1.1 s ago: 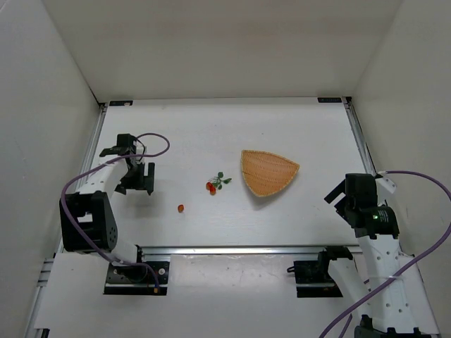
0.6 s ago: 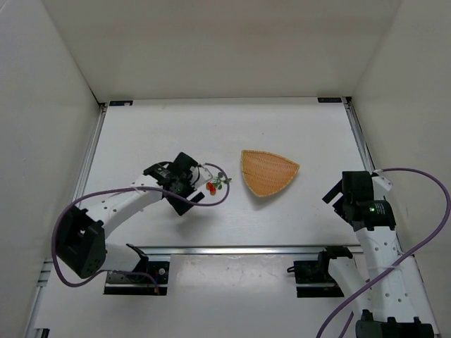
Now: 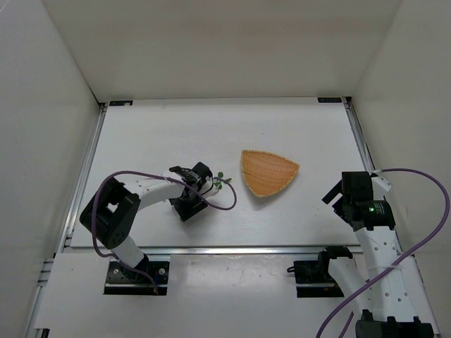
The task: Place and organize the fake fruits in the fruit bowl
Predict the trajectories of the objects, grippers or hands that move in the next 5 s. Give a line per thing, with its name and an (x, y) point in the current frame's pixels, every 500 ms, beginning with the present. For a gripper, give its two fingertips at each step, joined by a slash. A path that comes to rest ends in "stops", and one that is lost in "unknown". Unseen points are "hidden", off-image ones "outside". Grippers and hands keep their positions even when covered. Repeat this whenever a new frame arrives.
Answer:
robot's left gripper: (174, 205)/(183, 219) (179, 206)/(182, 211) (190, 191)/(194, 195) (254, 156)/(257, 162) (237, 144)/(251, 163) (136, 145)/(159, 150) (126, 165)/(149, 167) (127, 167)/(150, 168) (127, 169)/(150, 170) stops
robot's right gripper: (332, 201)/(354, 220) (332, 201)/(354, 220) (331, 201)/(353, 220) (327, 202)/(349, 219) (309, 188)/(332, 200) (218, 177)/(240, 172) (204, 192)/(218, 187) (210, 191)/(212, 190) (205, 189)/(213, 187) (204, 184)/(212, 185) (208, 186)/(213, 186)

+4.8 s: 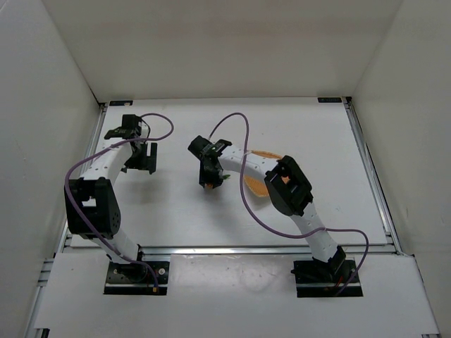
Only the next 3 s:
red berry sprig with green leaves: (216, 180) (217, 179) hidden hidden (266, 173) stops
robot's right gripper: (205, 186)/(213, 186) (209, 185)/(214, 185) (221, 158)/(226, 159) (243, 168)/(265, 171) (304, 165)/(327, 179) (325, 190)/(346, 208) (324, 192)/(345, 210)

